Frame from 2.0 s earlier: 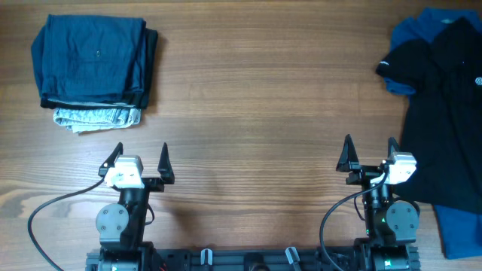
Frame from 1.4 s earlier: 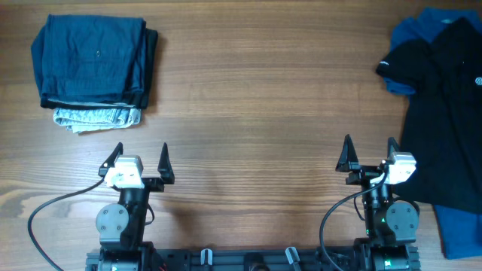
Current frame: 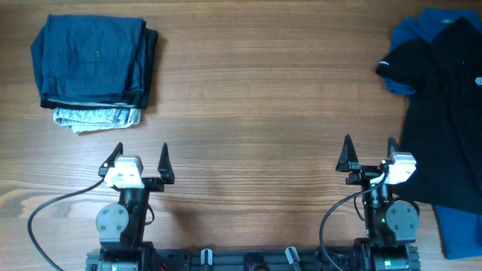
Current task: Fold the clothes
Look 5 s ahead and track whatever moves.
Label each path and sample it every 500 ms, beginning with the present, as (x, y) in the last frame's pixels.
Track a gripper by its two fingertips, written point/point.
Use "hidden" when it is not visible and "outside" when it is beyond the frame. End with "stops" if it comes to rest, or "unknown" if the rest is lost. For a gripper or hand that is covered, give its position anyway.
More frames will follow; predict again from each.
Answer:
robot's right gripper: (349, 136)/(389, 138) (350, 136)/(388, 138) (359, 121)/(401, 124) (380, 34)/(430, 41) (374, 44)/(405, 51) (372, 66)/(393, 71) (384, 71)/(384, 71) (403, 47)/(405, 47) (393, 43)/(415, 50) (374, 47)/(392, 53) (368, 60)/(375, 63)

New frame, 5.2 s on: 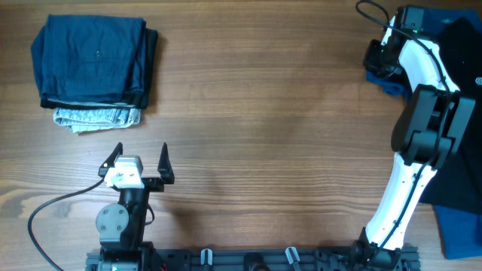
black polo shirt: (447, 113) (447, 113) (447, 113) (447, 113) (447, 114) (437, 109) (380, 110) (313, 126) (302, 131) stops
blue polo shirt: (447, 124) (447, 124) (447, 124) (447, 124) (446, 123) (446, 123) (442, 122) (436, 120) stops
robot's right gripper: (371, 61)/(372, 61) (384, 49)/(385, 49) (385, 50)/(385, 50) (403, 58)/(404, 58) (396, 67)/(396, 67) (412, 22)/(412, 22) (255, 35)/(255, 35) (175, 91)/(175, 91) (148, 113)/(161, 105) (221, 48)/(246, 43) (370, 50)/(371, 50)

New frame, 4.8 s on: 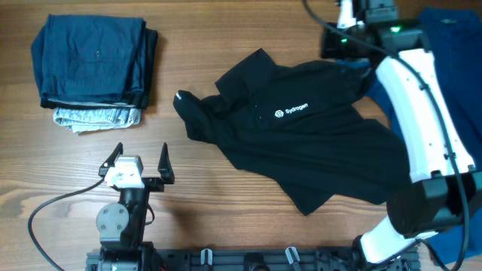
blue polo shirt: (435, 120) (435, 120) (435, 120) (443, 124) (450, 132) stops
robot's left gripper: (120, 144)/(161, 143) (120, 144)/(161, 143) (120, 144)/(161, 143) (120, 144)/(161, 143) (120, 144)/(161, 143) (128, 136)/(170, 142) (156, 47)/(196, 67) (228, 57)/(243, 69) (238, 94)/(239, 95) (244, 96)/(245, 98) (244, 100)/(244, 100)
robot's right gripper: (333, 42)/(333, 42) (378, 69)/(379, 69) (371, 76)/(372, 76) (432, 91)/(433, 92) (461, 37)/outside (469, 33)/outside stops

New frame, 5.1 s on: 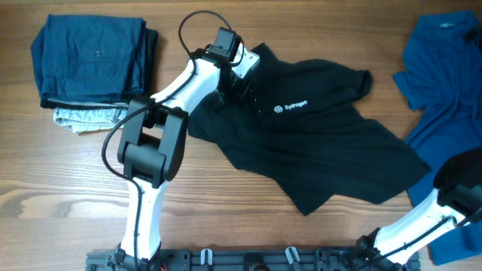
black polo shirt: (300, 130) (279, 108) (259, 95) (258, 94) (258, 94) (258, 94) (258, 94) (258, 94) (258, 92) (261, 89) (256, 85)
robot's left gripper: (244, 92)/(244, 92) (221, 60)/(223, 60) (193, 50)/(201, 48) (178, 70)/(199, 64) (169, 73)/(205, 63) (212, 54)/(214, 53) (217, 74)/(219, 74) (212, 73)/(214, 72) (212, 73)/(214, 72) (209, 72)/(212, 71) (203, 71)/(208, 70)
robot's right gripper: (468, 33)/outside (468, 33)/outside (468, 33)/outside (464, 37)/outside (408, 69)/(435, 98) (410, 64)/(439, 91) (364, 99)/(364, 99) (335, 114)/(336, 114) (341, 87)/(341, 87) (354, 53)/(354, 53) (321, 138)/(322, 139)

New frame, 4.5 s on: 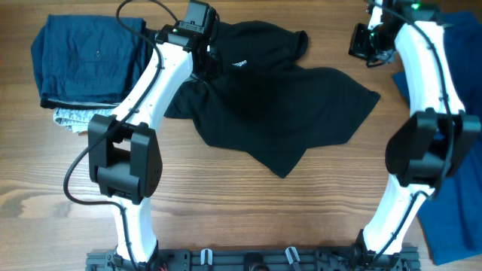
black polo shirt: (261, 89) (256, 85) (251, 81) (249, 77) (249, 75) (252, 76) (260, 78) (265, 81) (267, 82) (270, 82) (271, 83)
robot's left gripper: (209, 72)/(212, 71) (203, 71)/(208, 70) (203, 71)/(209, 70) (205, 71)/(211, 70) (210, 77)/(213, 77) (207, 82)/(214, 81) (207, 83)/(214, 81) (185, 72)/(198, 69) (148, 78)/(163, 72) (156, 85)/(169, 79) (169, 125)/(174, 124)
robot's right gripper: (354, 53)/(354, 53) (321, 138)/(322, 139) (317, 122)/(317, 122) (338, 76)/(340, 77) (332, 72)/(334, 72) (298, 123)/(307, 127) (307, 120)/(332, 132) (318, 124)/(345, 134) (318, 121)/(318, 121) (343, 140)/(343, 140) (359, 142)/(360, 143)

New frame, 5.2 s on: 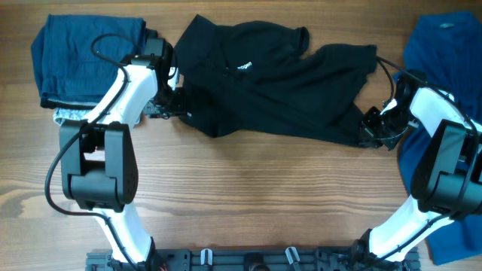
black polo shirt: (271, 83) (271, 84) (271, 89) (272, 96) (277, 111) (280, 119) stops
robot's left gripper: (165, 114)/(183, 114) (180, 113)/(197, 119) (186, 140)/(186, 140) (172, 161)/(172, 161) (171, 182)/(171, 182) (167, 183)/(167, 183) (163, 190)/(169, 187) (167, 170)/(185, 163) stops
robot's right gripper: (358, 140)/(361, 143) (356, 138)/(362, 143) (361, 143)/(362, 143) (364, 153)/(367, 155) (374, 174)/(376, 177) (385, 190)/(385, 190) (404, 168)/(407, 173) (379, 187)/(384, 194) (362, 185)/(372, 199) (348, 193)/(368, 220) (351, 197)/(351, 198)

